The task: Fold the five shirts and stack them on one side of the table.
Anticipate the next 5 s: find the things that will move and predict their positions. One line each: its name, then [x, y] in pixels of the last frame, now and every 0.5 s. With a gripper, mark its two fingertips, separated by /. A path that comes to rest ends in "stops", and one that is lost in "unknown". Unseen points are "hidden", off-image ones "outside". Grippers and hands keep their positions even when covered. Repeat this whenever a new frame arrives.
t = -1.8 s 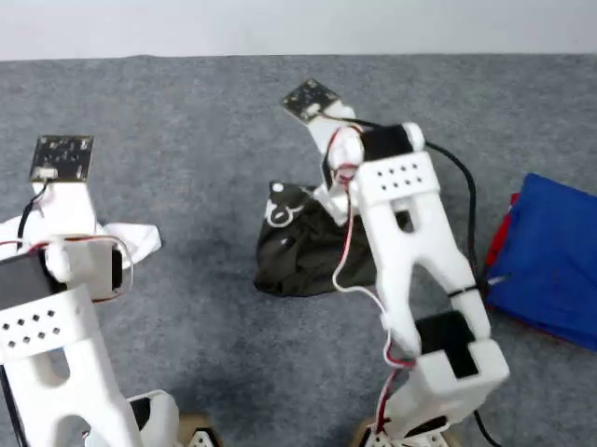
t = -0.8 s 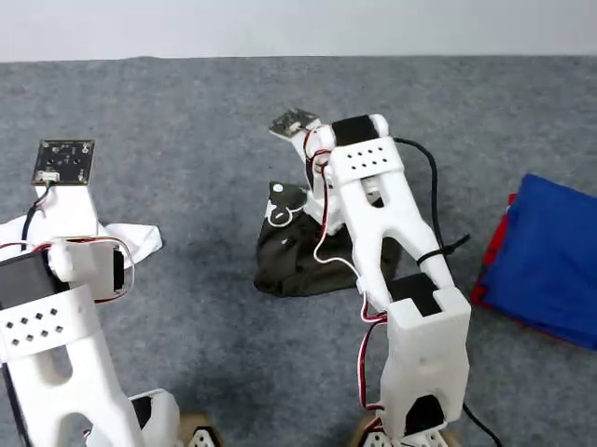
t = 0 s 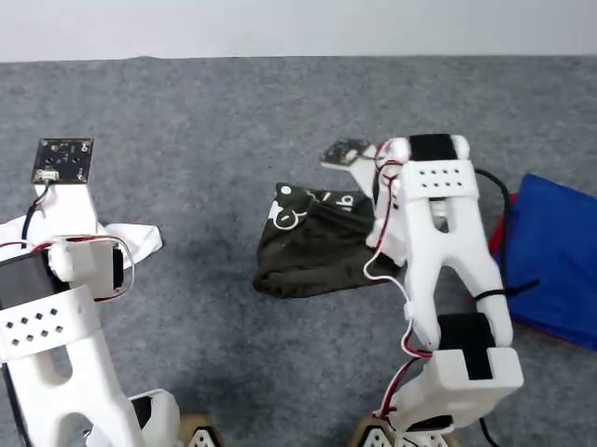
right gripper: [403, 251]/[407, 242] [387, 226]/[392, 218] [333, 214]/[340, 207] [334, 212]/[341, 205] [336, 210]/[342, 203] [381, 238]/[386, 230] [390, 249]/[395, 240] [364, 253]/[369, 245] [338, 251]/[344, 243] [326, 251]/[333, 243] [321, 275]/[326, 268]

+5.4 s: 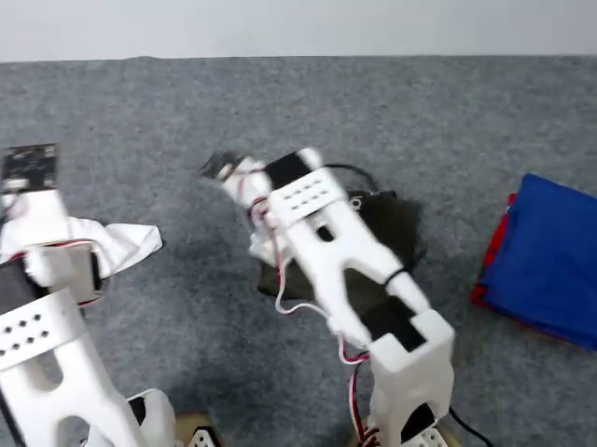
dark green printed shirt: [340, 248] [339, 251] [338, 253] [336, 252] [333, 251] [329, 249] [325, 246] [322, 244] [320, 243] [320, 243] [326, 243]
left gripper: [78, 275]/[69, 277] [65, 291]/[56, 295] [51, 308]/[43, 313] [64, 321]/[55, 324] [72, 330]/[63, 333] [77, 338]/[68, 341] stops
right gripper: [284, 262]/[289, 254] [292, 239]/[298, 232] [300, 217]/[307, 210] [305, 213]/[311, 205] [312, 207]/[318, 200] [321, 202]/[328, 194] [341, 195]/[347, 188] [362, 190]/[368, 182] [388, 187]/[396, 182] [384, 188]/[393, 183] [387, 240]/[398, 233]

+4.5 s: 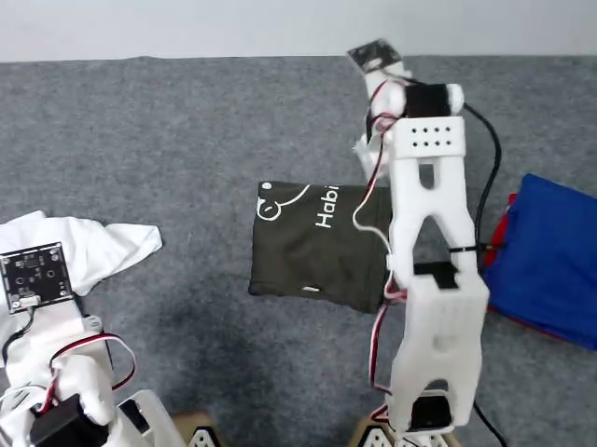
dark green printed shirt: [320, 243] [326, 243] [331, 243] [333, 243] [332, 243] [328, 245] [368, 232] [394, 220] [392, 218] [388, 214] [381, 208]
right gripper: [384, 188]/[393, 183] [387, 240]/[398, 233] [385, 269]/[401, 259] [380, 258]/[405, 250] [370, 257]/[401, 250] [371, 257]/[392, 251] [416, 225]/[424, 216] [430, 198]/[439, 186] [415, 198]/[433, 189] [401, 200]/[424, 194] [389, 196]/[413, 190]

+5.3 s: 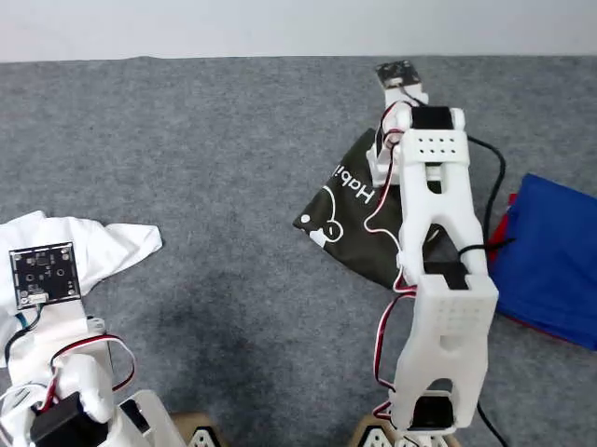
dark green printed shirt: [380, 209] [380, 209] [380, 208] [382, 207] [393, 202] [430, 200] [471, 209] [514, 226] [558, 244] [564, 264] [564, 264]
right gripper: [390, 197]/[418, 191] [385, 197]/[422, 204] [375, 195]/[416, 210] [371, 203]/[408, 218] [392, 204]/[404, 208] [428, 194]/[438, 197] [475, 202]/[484, 205] [529, 223]/[538, 226] [584, 244]/[592, 248] [595, 269]/[595, 277] [551, 223]/[573, 223]

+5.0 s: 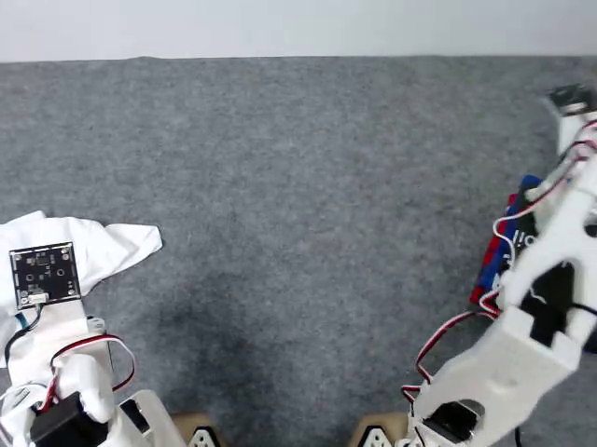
white shirt: [49, 265] [49, 265] [49, 265] [49, 265] [49, 265] [49, 265] [50, 265] [51, 260] [102, 232] [199, 231] [230, 273]
left gripper: [81, 338]/[72, 340] [81, 338]/[72, 340] [81, 338]/[72, 340] [81, 338]/[72, 340] [70, 325]/[47, 321] [24, 300]/[0, 290] [13, 291]/[2, 283] [10, 265]/[2, 261] [46, 184]/[38, 181] [135, 167]/[122, 158] [165, 240]/[127, 220]
right gripper: [551, 223]/[573, 223] [554, 221]/[576, 220] [540, 221]/[561, 218] [551, 216]/[573, 216] [531, 251]/[552, 254] [508, 294]/[530, 297] [504, 302]/[525, 305] [504, 302]/[525, 305] [504, 302]/[525, 305] [500, 305]/[522, 308] [495, 310]/[517, 314]

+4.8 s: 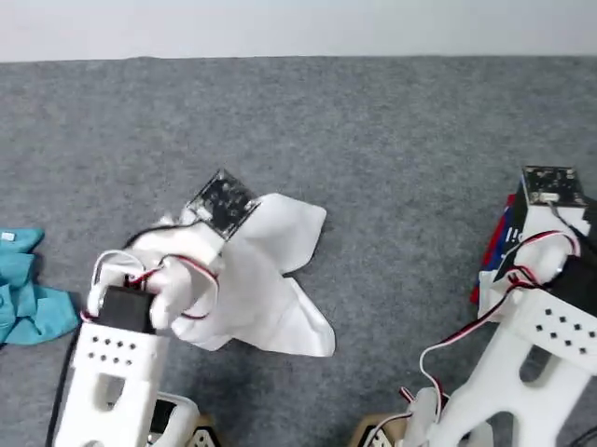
white shirt: [230, 274] [229, 273] [229, 273] [229, 273] [229, 273] [229, 273] [229, 273] [225, 270] [213, 264] [195, 273] [178, 283]
left gripper: [181, 242]/[162, 223] [140, 237]/[75, 215] [238, 286]/[186, 243] [304, 330]/[279, 282] [318, 346]/[304, 297] [316, 340]/[301, 294] [300, 325]/[281, 289] [291, 309]/[286, 301] [186, 264]/[178, 259] [133, 284]/[125, 280] [81, 304]/[72, 302]
right gripper: [495, 310]/[517, 314] [495, 310]/[517, 314] [495, 310]/[517, 314] [495, 310]/[517, 314] [495, 310]/[517, 314] [495, 310]/[517, 314] [495, 310]/[517, 314] [495, 310]/[517, 314] [457, 304]/[483, 302] [377, 294]/[399, 283] [296, 285]/[314, 264]

